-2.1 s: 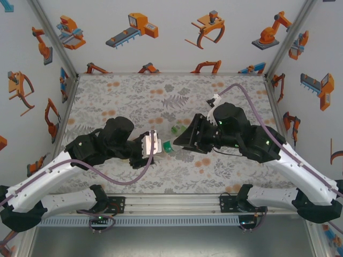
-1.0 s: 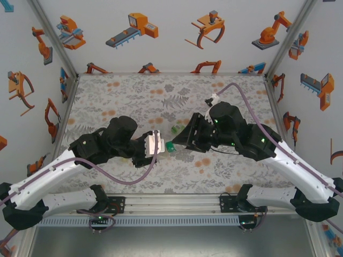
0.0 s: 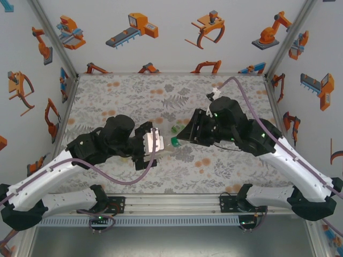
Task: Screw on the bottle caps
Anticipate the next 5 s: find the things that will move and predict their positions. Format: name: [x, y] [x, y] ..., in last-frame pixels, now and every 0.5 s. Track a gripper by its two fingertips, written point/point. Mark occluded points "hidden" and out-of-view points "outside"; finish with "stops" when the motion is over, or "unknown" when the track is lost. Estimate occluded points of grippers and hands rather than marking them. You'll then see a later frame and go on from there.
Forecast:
clear bottle with green neck band: [167, 146] [188, 131] [209, 112] [217, 102] [219, 101] [218, 101] [218, 101] [218, 101] hidden [218, 101] [218, 101]
robot's left gripper: [161, 137]/[164, 160] [152, 128]/[162, 150] [146, 127]/[160, 142] [144, 126]/[160, 136] [145, 126]/[162, 137] [143, 122]/[160, 132] [135, 120]/[154, 127] [131, 121]/[150, 126] [126, 126]/[146, 128] [122, 130]/[142, 133] [122, 130]/[141, 133]
robot's right gripper: [182, 125]/[190, 128] [196, 111]/[205, 112] [211, 88]/[220, 88] [218, 81]/[226, 81] [219, 81]/[227, 81] [219, 81]/[227, 81] [216, 83]/[230, 82] [222, 76]/[237, 76] [205, 97]/[219, 94] [183, 128]/[194, 121] [176, 129]/[185, 122]

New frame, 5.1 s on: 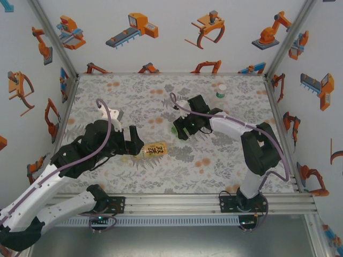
clear bottle with lime green label: [180, 131] [180, 131] [182, 127] [184, 133] [179, 145] [175, 147] [170, 148] [168, 147] [166, 144] [163, 142] [150, 136]
robot's left gripper: [121, 130]/[141, 133] [121, 131]/[141, 133] [123, 130]/[143, 134] [137, 132]/[152, 140] [155, 138]/[166, 152] [165, 139]/[174, 154] [172, 142]/[180, 158] [176, 146]/[181, 160] [176, 148]/[179, 160] [161, 139]/[167, 150] [139, 130]/[148, 140]
robot's right gripper: [176, 130]/[184, 123] [177, 133]/[183, 128] [181, 129]/[186, 121] [186, 144]/[185, 131] [184, 157]/[177, 148] [177, 160]/[169, 155] [174, 161]/[166, 156] [175, 161]/[167, 156] [174, 162]/[166, 156] [178, 159]/[173, 151] [183, 153]/[187, 138]

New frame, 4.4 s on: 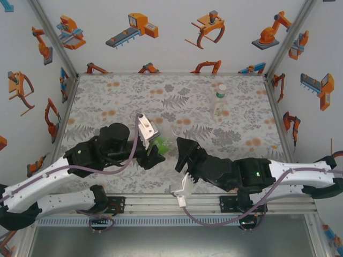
clear bottle with lime green label: [165, 142] [152, 137] [140, 132] [137, 131] [136, 132] [131, 134] [128, 137] stops
robot's left gripper: [163, 140]/[169, 151] [141, 130]/[149, 140] [138, 129]/[147, 139] [135, 128]/[144, 137] [135, 129]/[144, 139] [131, 130]/[140, 140] [122, 134]/[131, 144] [124, 135]/[133, 145] stops
robot's right gripper: [178, 159]/[172, 151] [183, 155]/[185, 140] [181, 139]/[191, 131] [175, 134]/[186, 136] [198, 135]/[208, 141] [187, 137]/[197, 148] [154, 125]/[165, 128] [146, 124]/[155, 122] [143, 123]/[150, 121] [143, 123]/[147, 122] [145, 123]/[145, 123]

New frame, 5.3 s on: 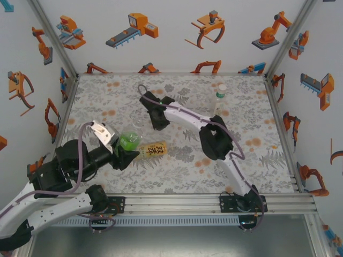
clear bottle with lime green label: [131, 138] [138, 136] [143, 134] [142, 133] stops
robot's left gripper: [130, 135]/[138, 144] [138, 133]/[146, 142] [142, 131]/[151, 139] [140, 130]/[149, 138] stops
robot's right gripper: [158, 121]/[158, 121] [192, 130]/[192, 130] [203, 149]/[203, 149] [201, 148]/[204, 148] [198, 150]/[205, 150] [197, 147]/[204, 147] [196, 149]/[203, 149] [195, 150]/[203, 150] [196, 147]/[203, 147] stops

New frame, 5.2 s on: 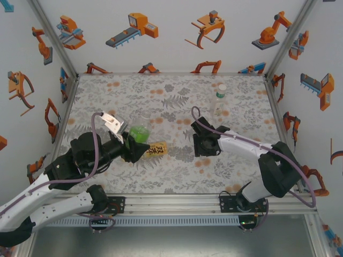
robot's right gripper: [197, 147]/[205, 147] [198, 151]/[206, 150] [199, 150]/[203, 150] [194, 148]/[197, 149] [199, 146]/[205, 148] [194, 142]/[203, 142] [197, 142]/[205, 142] [195, 145]/[203, 145] stops

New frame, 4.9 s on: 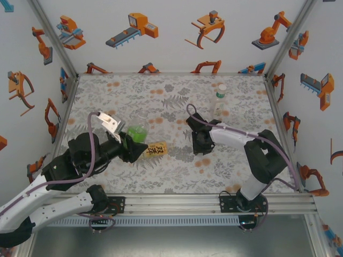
clear bottle with lime green label: [138, 131] [152, 137] [164, 152] [167, 158] [167, 159] [166, 160] [166, 161] [166, 165] [167, 168] [165, 166] [164, 157]
white bottle cap: [199, 154] [196, 146] [190, 143] [190, 150] [188, 152] [187, 154] [186, 156] [187, 160] [187, 164] [185, 162] hidden
robot's left gripper: [137, 129]/[146, 136] [151, 134]/[158, 143] [164, 146]/[167, 159] [167, 155]/[167, 169] [168, 155]/[168, 168] [168, 156]/[168, 169] [169, 158]/[169, 171] [170, 161]/[168, 174] [170, 166]/[168, 179] [169, 165]/[167, 178] [167, 154]/[167, 167]
robot's right gripper: [196, 146]/[202, 146] [192, 136]/[198, 135] [188, 135]/[192, 130] [190, 148]/[189, 139] [188, 152]/[186, 143] [187, 153]/[185, 143] [187, 155]/[185, 146] [186, 161]/[184, 151] [187, 167]/[184, 157] [184, 163]/[182, 154] [180, 140]/[183, 138]

